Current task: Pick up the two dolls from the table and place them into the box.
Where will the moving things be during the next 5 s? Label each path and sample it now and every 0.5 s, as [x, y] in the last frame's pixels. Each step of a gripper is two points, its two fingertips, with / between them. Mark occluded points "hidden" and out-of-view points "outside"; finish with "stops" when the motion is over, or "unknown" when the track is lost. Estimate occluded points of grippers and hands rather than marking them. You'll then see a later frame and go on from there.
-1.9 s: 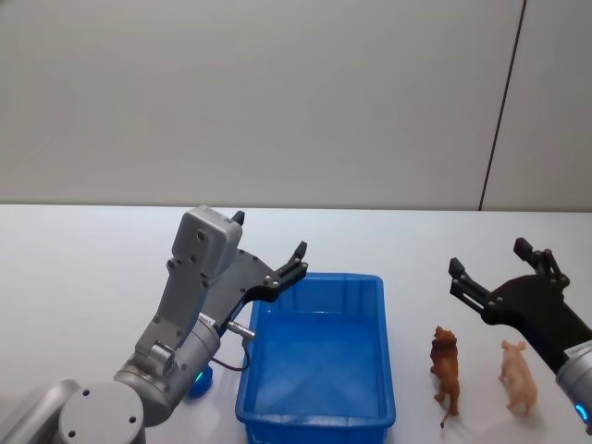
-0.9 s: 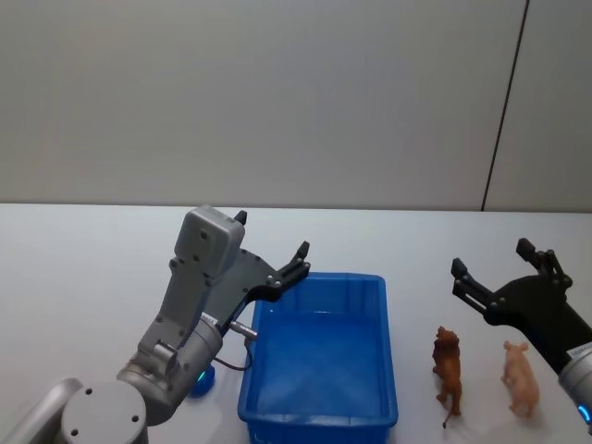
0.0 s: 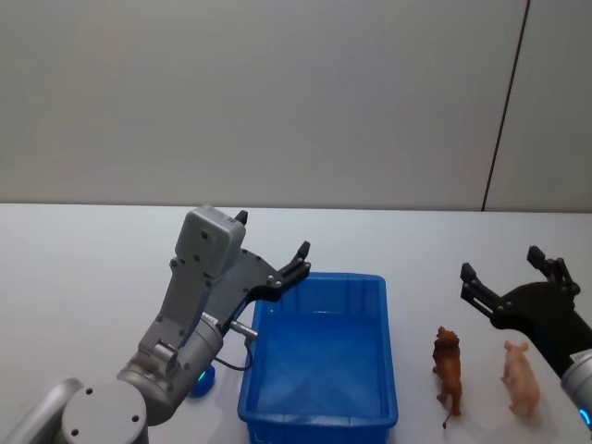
pink toy pig: [518, 377] [518, 377] [518, 377] [518, 377] [517, 377] [513, 371] [513, 343] [483, 298] [423, 289] [347, 321] [292, 390]
robot's right gripper: [462, 273]/[524, 256] [481, 302]/[543, 288] [488, 333]/[549, 320] [483, 357]/[542, 346] [479, 383]/[534, 374] [488, 383]/[517, 378] [495, 351]/[518, 347] [466, 307]/[490, 301] [405, 302]/[427, 294] [324, 331]/[344, 318] [278, 349]/[318, 321]

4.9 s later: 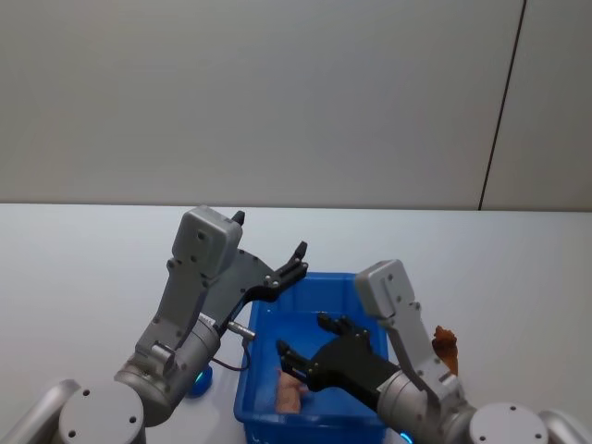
brown toy lion: [446, 369] hidden [446, 369] [446, 369] [446, 369] [446, 369] [445, 368] [436, 354] [421, 309] [394, 317] [361, 362]
robot's right gripper: [280, 348]/[316, 324] [299, 339]/[350, 308] [357, 331]/[414, 305] [405, 341]/[465, 320] [427, 359]/[487, 341] [421, 375]/[478, 358] [420, 380]/[459, 370] [427, 372]/[446, 368] [418, 326]/[437, 321] [369, 303]/[387, 296] [318, 325]/[351, 311]

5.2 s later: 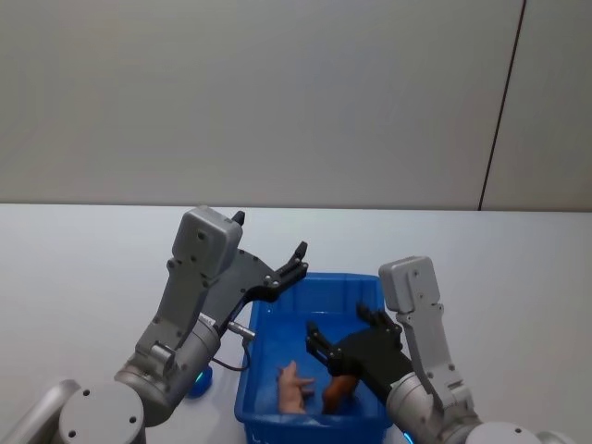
robot's left gripper: [239, 214]/[298, 243] [239, 214]/[298, 243] [239, 214]/[298, 243] [239, 215]/[298, 244] [217, 228]/[278, 252] [177, 267]/[238, 284] [153, 301]/[212, 314] [154, 321]/[210, 333] [156, 339]/[209, 349] [159, 350]/[210, 359] [159, 354]/[210, 363]
robot's right gripper: [310, 329]/[354, 311] [342, 311]/[401, 292] [393, 303]/[454, 287] [412, 301]/[475, 287] [418, 301]/[481, 287] stops

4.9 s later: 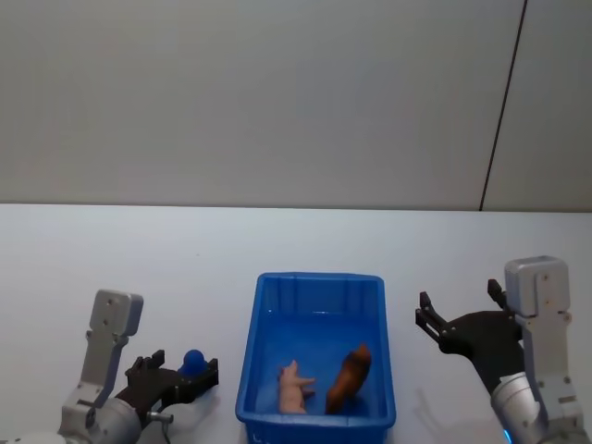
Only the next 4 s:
round blue toy: [194, 376] [194, 376] [194, 376] [188, 376] [189, 344] [214, 301] [234, 336] [255, 372] [271, 401]
robot's left gripper: [159, 354]/[209, 362] [164, 350]/[212, 360] [181, 350]/[207, 356] [184, 358]/[200, 361] [187, 326]/[200, 330] [221, 278]/[230, 282] [268, 250]/[284, 261] [312, 233]/[347, 268] [335, 227]/[375, 273]

